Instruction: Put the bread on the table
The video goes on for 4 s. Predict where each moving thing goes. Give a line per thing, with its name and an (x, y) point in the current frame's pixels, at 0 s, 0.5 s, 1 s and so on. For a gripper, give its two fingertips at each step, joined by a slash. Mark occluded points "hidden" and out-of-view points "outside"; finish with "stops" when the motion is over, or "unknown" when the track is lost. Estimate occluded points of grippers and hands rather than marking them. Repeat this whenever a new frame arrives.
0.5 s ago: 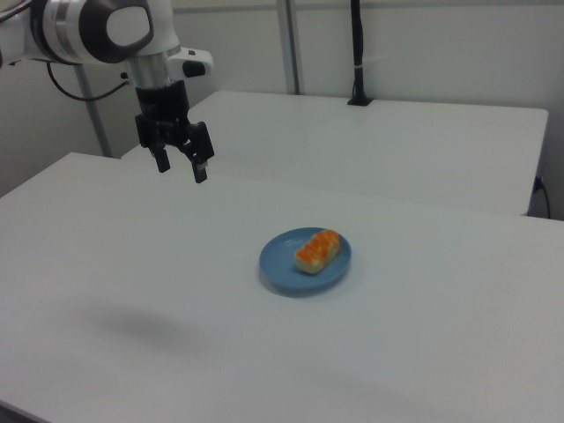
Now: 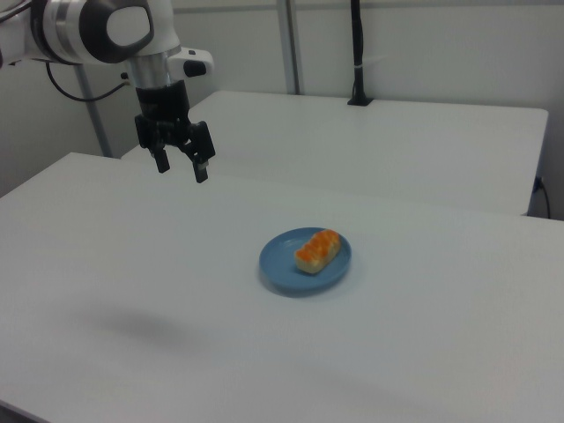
orange-topped bread: (317, 251) (317, 251) (317, 251) (317, 251) (319, 251) (321, 251) (296, 245) (243, 234) (199, 224)
gripper: (203, 179)/(168, 171) (204, 179)/(169, 171) (206, 176)/(172, 168) (264, 191)/(234, 180) (334, 235)/(306, 221) (339, 252)/(314, 239) (322, 226)/(318, 224) (239, 199)/(236, 197) (212, 222)/(202, 217)

